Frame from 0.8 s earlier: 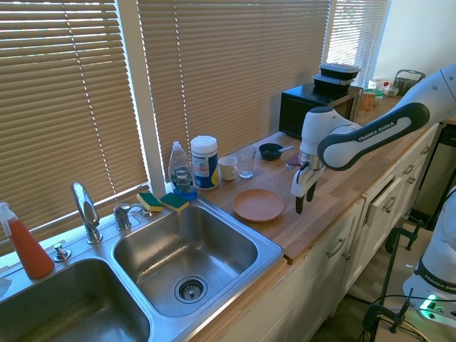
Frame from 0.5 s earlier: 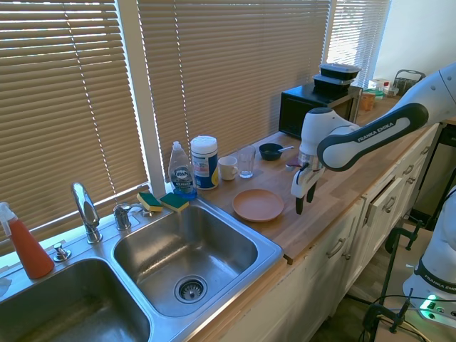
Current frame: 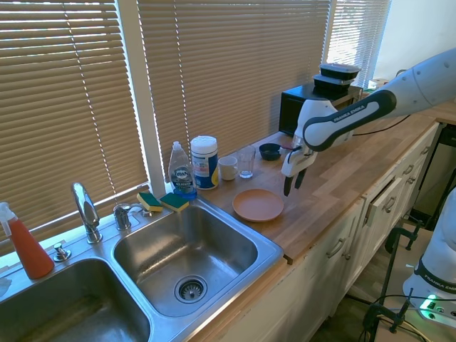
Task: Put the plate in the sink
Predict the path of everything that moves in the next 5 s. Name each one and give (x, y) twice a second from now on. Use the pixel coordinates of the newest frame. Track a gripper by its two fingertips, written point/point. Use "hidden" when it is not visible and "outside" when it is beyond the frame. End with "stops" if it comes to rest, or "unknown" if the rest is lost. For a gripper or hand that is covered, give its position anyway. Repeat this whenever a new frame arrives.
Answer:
orange plate: (258, 205) (258, 205) (258, 205) (257, 206) (256, 207) (255, 208) (254, 205) (243, 210) (221, 229) (199, 248) (190, 265)
gripper: (297, 190)/(287, 197) (280, 193)/(269, 197) (275, 195)/(264, 198) (272, 199)/(262, 201) (268, 201)/(263, 203) (268, 202)/(265, 202) (268, 200)/(268, 200) (257, 196)/(257, 196) (231, 210)/(231, 210) (212, 228)/(212, 228) (206, 257)/(206, 257)

